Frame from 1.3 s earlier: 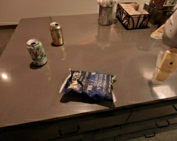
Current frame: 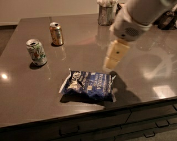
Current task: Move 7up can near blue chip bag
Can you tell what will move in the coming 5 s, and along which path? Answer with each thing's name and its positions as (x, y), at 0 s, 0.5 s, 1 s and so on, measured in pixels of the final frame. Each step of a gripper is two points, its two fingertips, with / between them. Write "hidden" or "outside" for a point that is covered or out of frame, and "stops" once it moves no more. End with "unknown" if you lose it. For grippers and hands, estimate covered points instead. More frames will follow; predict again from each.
7up can: (37, 52) (37, 52) (37, 52) (37, 52) (37, 52) (37, 52) (37, 53) (38, 51) (44, 52) (54, 53) (62, 56)
robot gripper: (106, 71)/(109, 55) (80, 68)/(85, 52) (59, 66)/(67, 50) (42, 64)/(52, 48) (31, 63)/(43, 47) (25, 61)/(38, 46) (30, 56)/(36, 49) (32, 54)/(38, 47) (39, 55)/(44, 48) (49, 56)/(53, 49) (58, 60)/(62, 53)

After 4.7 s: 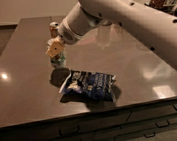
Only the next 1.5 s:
7up can: (57, 53) (63, 58) (65, 61) (63, 64)
robot gripper: (53, 57)/(56, 50) (59, 62)/(63, 54) (62, 65)/(65, 57) (58, 74)/(64, 57)

